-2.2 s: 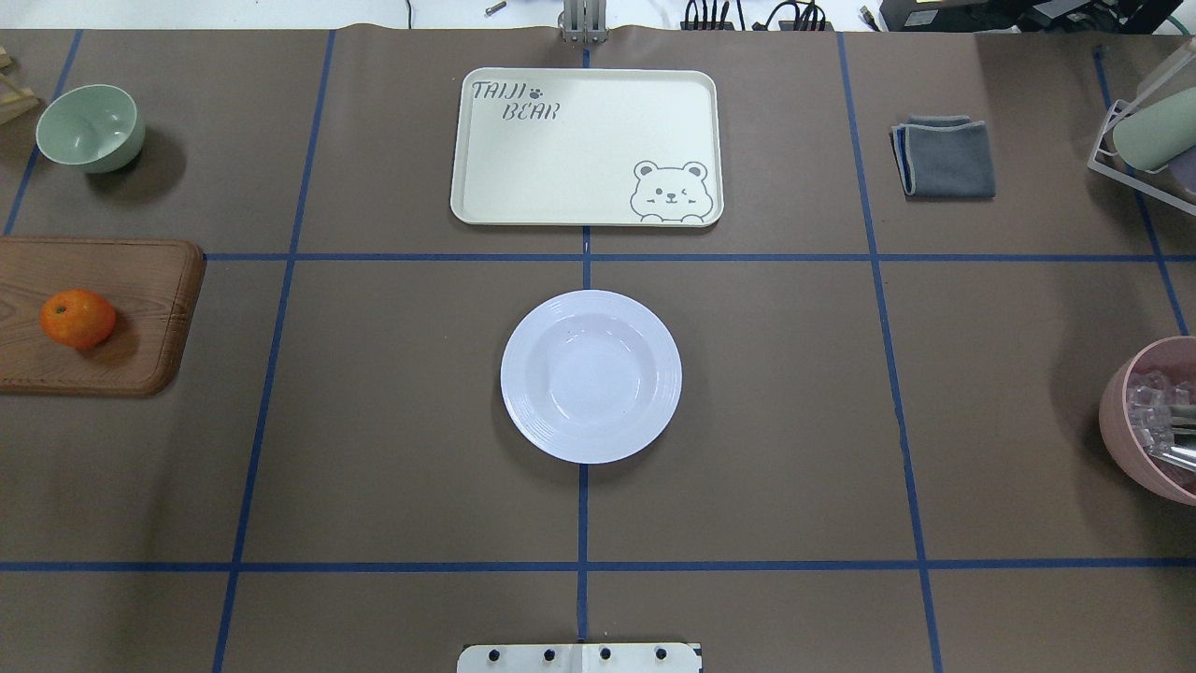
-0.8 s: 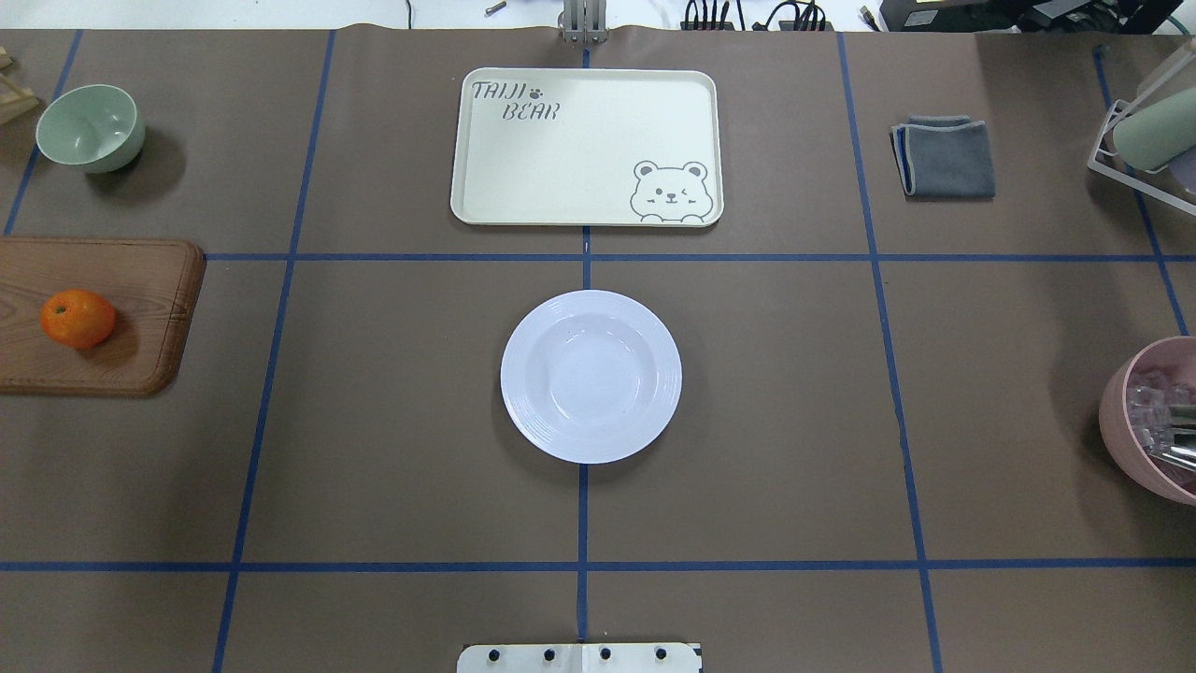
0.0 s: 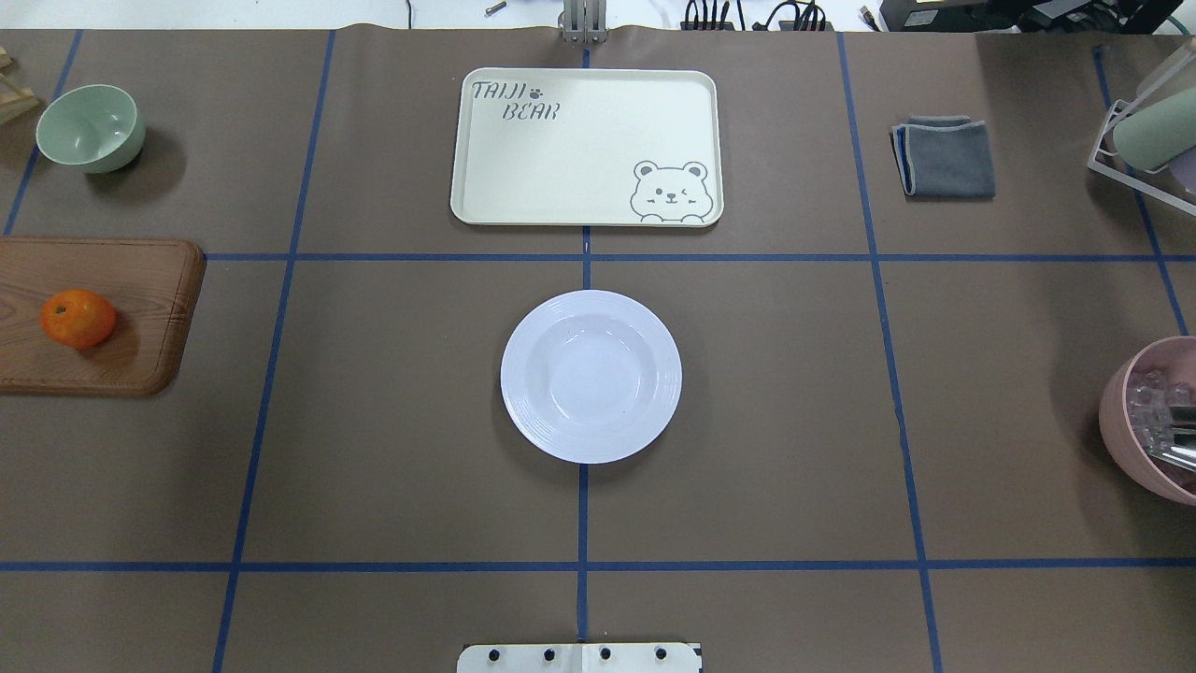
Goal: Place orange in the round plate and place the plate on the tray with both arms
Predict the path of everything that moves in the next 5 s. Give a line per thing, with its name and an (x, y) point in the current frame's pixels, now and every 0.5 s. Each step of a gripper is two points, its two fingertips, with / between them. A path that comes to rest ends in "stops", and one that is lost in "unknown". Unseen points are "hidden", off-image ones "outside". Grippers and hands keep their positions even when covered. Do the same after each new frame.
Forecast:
orange: (78, 318) (78, 318) (78, 318) (78, 318) (78, 318) (81, 317) (92, 315) (103, 312) (229, 318) (370, 325) (511, 332)
robot's left gripper: outside outside outside/(16, 232) outside/(64, 278) (23, 285)/(89, 305) (37, 302)/(99, 322) (65, 318)/(123, 337) (86, 316)/(131, 333) (138, 280)/(187, 294) (339, 301)/(396, 305) (486, 340)/(545, 336)
robot's right gripper: outside (1140, 181)/outside (963, 216)/(1033, 226) (880, 267)/(952, 278) (867, 278)/(940, 287) (868, 278)/(941, 286) (868, 278)/(941, 286) (868, 280)/(941, 287) (863, 283)/(936, 291) (841, 277)/(913, 293) (791, 268)/(854, 301)

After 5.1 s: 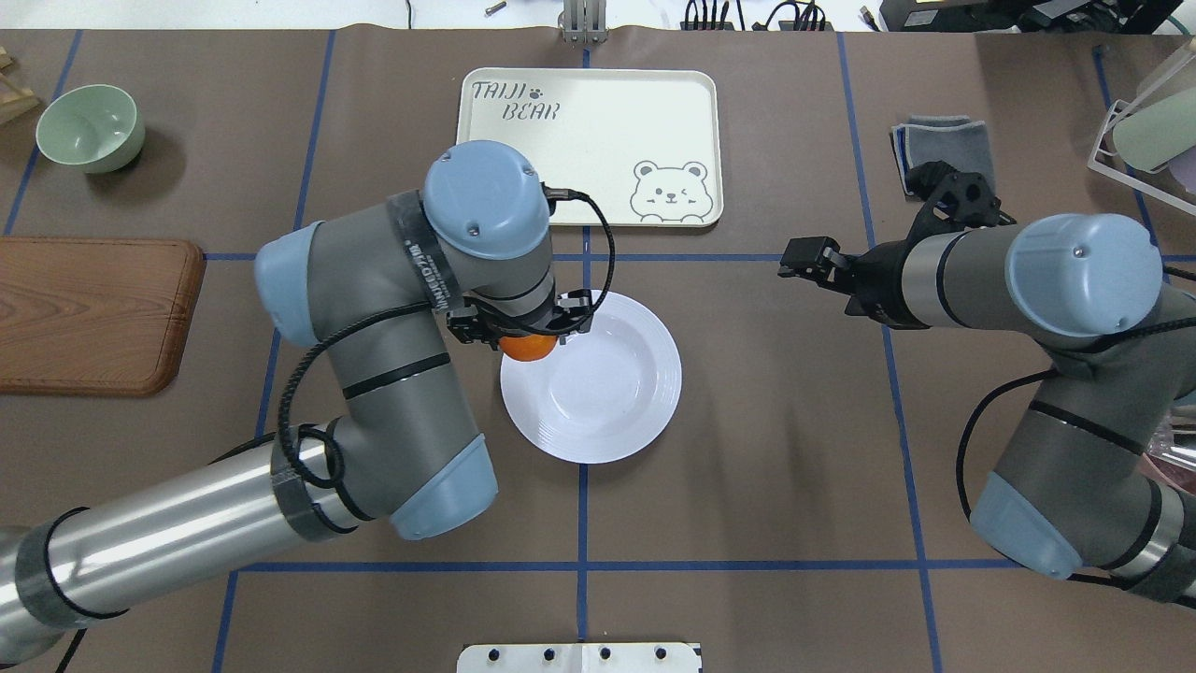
orange: (529, 333) (561, 352) (584, 368) stops
robot's left gripper: (498, 341)/(557, 336) (552, 360)/(607, 355) (557, 373)/(611, 369) (546, 350)/(618, 346) (378, 269)/(458, 283) (113, 149)/(195, 187) outside outside outside stops
robot's right gripper: (784, 271)/(846, 305) (740, 297)/(796, 334) (728, 316)/(782, 352) (723, 324)/(777, 359) (711, 337)/(762, 373) (695, 354)/(736, 393) (685, 362)/(725, 402) (684, 374)/(725, 413) (651, 398)/(694, 439) (617, 405)/(657, 447) (615, 403)/(651, 445)

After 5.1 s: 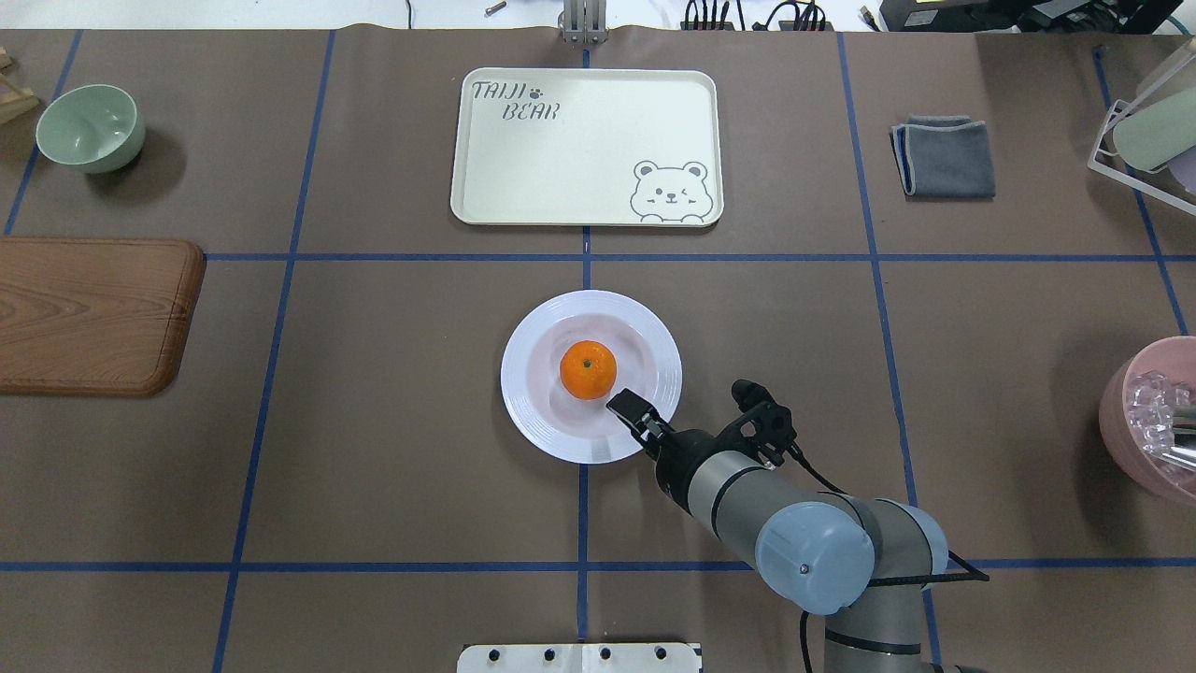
orange: (589, 370) (589, 370) (588, 369) (577, 361) (568, 353) (555, 342) (539, 314) (535, 240) (558, 144) (573, 94) (581, 93)
white round plate: (591, 376) (591, 376) (590, 375) (581, 366) (573, 358) (567, 352) (557, 330) (548, 260) (563, 161) (575, 108) (581, 106)
robot's right gripper: (615, 402)/(652, 444) (620, 400)/(656, 441) (622, 399)/(652, 434) (628, 408)/(636, 417) (623, 395)/(629, 402) (616, 384)/(618, 387) (602, 365)/(603, 368) (594, 299)/(595, 302) (587, 196)/(587, 199) (583, 140)/(583, 143) (587, 141)/(587, 144)

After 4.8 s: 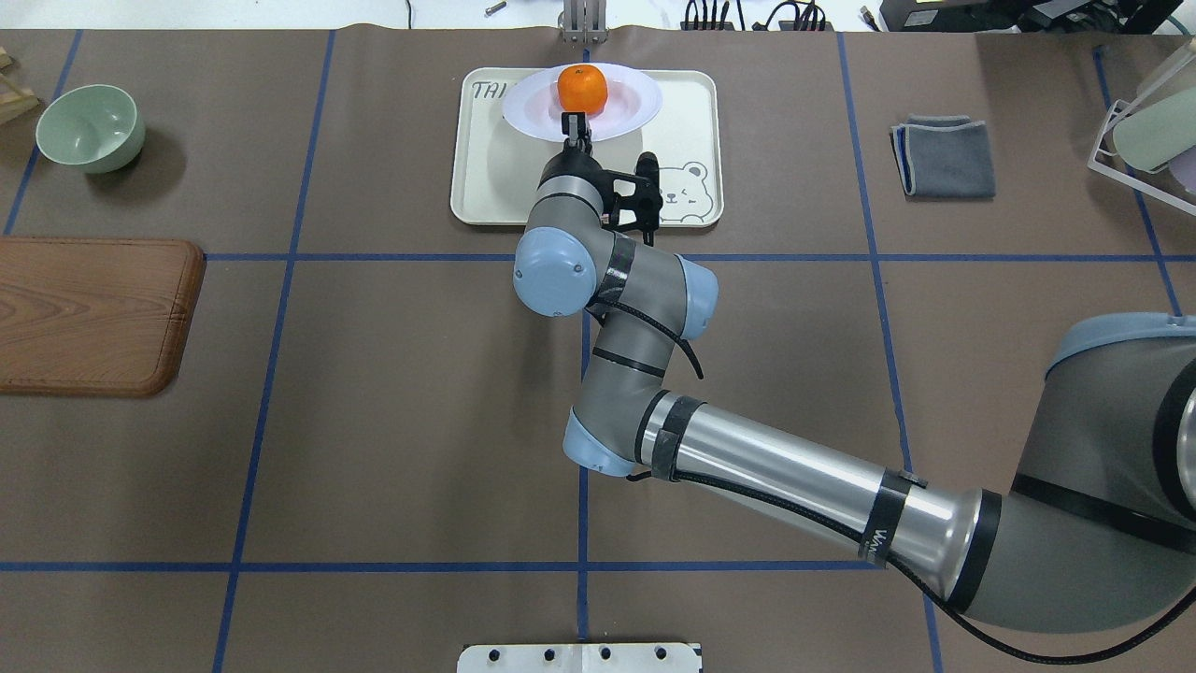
robot's right gripper: (585, 136)/(585, 139) (583, 145)/(584, 152) (572, 156)/(591, 202) (580, 171)/(632, 221) (711, 155)/(783, 181) (919, 119)/(1001, 116) (1165, 143)/outside outside outside outside outside

